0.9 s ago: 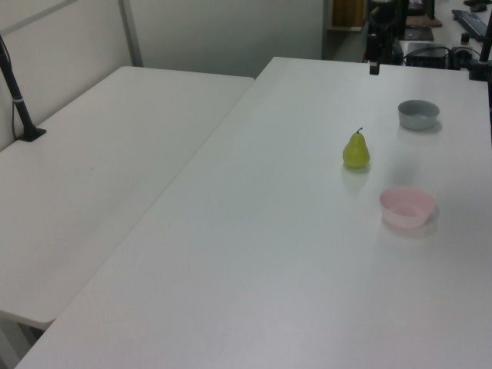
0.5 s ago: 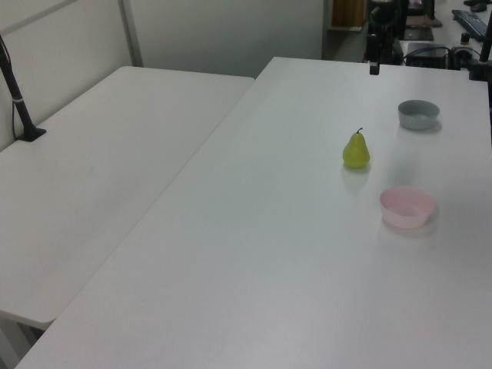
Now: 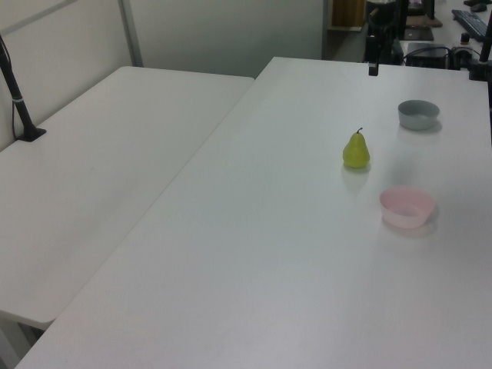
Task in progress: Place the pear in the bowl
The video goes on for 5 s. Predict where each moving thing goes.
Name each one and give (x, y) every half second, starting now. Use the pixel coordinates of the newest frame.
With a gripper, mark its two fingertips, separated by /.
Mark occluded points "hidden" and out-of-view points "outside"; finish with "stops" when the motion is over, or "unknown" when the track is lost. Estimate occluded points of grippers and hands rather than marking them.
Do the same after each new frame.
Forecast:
green pear: (356, 151) (356, 151) (356, 151) (356, 152) (358, 150) (358, 136) (366, 84) (373, 93) (388, 114) (404, 141) (407, 174)
gripper: (386, 59)/(374, 75) (380, 67)/(371, 83) (354, 109)/(350, 127) (356, 144)/(357, 163) (361, 145)/(364, 163) (360, 132)/(362, 150) (369, 76)/(369, 93) (370, 89)/(374, 106) (387, 106)/(396, 126) (404, 133)/(416, 153) (407, 167)/(421, 188)

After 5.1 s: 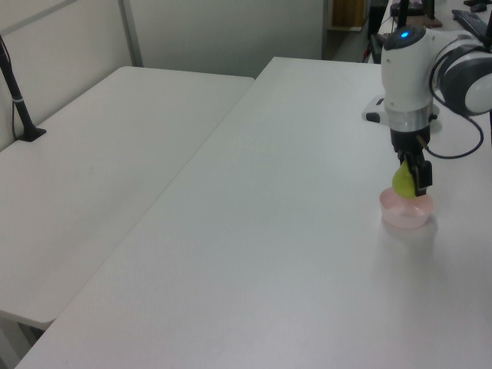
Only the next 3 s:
green pear: (407, 180) (407, 193) (407, 199) stops
gripper: (406, 173)/(420, 194) (406, 186)/(419, 207) (404, 184)/(419, 209) (399, 168)/(412, 193) (401, 90)/(406, 110) (399, 58)/(393, 77) unknown

